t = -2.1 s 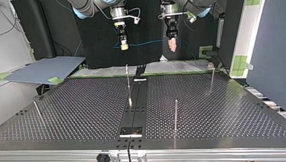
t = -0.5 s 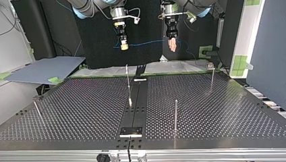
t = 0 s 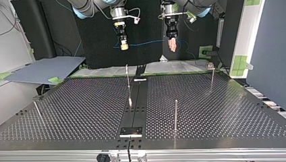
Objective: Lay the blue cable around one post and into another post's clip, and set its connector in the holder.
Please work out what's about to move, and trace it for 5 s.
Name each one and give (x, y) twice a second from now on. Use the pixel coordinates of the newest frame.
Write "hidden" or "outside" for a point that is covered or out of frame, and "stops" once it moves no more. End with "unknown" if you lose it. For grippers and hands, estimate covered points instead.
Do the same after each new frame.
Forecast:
blue cable: (159, 41) (159, 41) (159, 42) (159, 42) (156, 40) (152, 37) (150, 41) (152, 57) (159, 69) (162, 78) (168, 94)
robot's left gripper: (172, 44) (172, 44) (172, 44) (172, 44) (162, 43) (157, 37) (157, 44) (165, 62) (187, 74) (192, 83) (204, 100)
robot's right gripper: (124, 47) (124, 47) (124, 47) (124, 48) (124, 46) (124, 46) (123, 48) (119, 60) (101, 74) (100, 82) (106, 94)

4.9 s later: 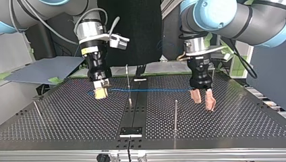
blue cable: (167, 90) (172, 106) (170, 114) (167, 112) (163, 110) (161, 108) (161, 108) (160, 106) (159, 105) stops
robot's left gripper: (201, 96) (209, 116) (206, 119) (194, 114) (190, 109) (188, 109) stops
robot's right gripper: (103, 92) (111, 105) (110, 115) (111, 113) (109, 103) (106, 92) (99, 78) (99, 63) (97, 57) (98, 61) (101, 57)

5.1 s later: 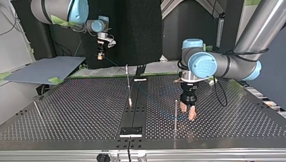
blue cable: (157, 105) (155, 98) (153, 92) (155, 83) (155, 86) (154, 87) (153, 89) (156, 86) (158, 82) stops
robot's right gripper: (101, 57) (103, 50) (105, 37) (107, 26) (106, 32) (105, 39) (102, 41) (100, 51) (96, 56) (91, 62) (96, 59)

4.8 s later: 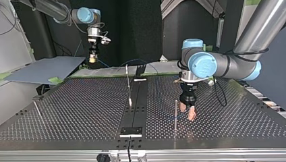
robot's left gripper: (187, 109) (188, 106) (186, 105) (185, 105) (184, 105) (184, 104) (186, 101) (190, 102) (187, 102) (192, 101) (200, 99)

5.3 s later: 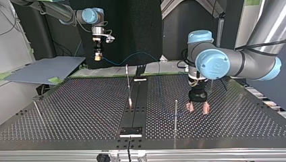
robot's left gripper: (197, 106) (202, 112) (196, 111) (191, 103) (190, 102) (186, 99) (187, 95) (186, 95) (179, 97) (179, 95) (183, 95)

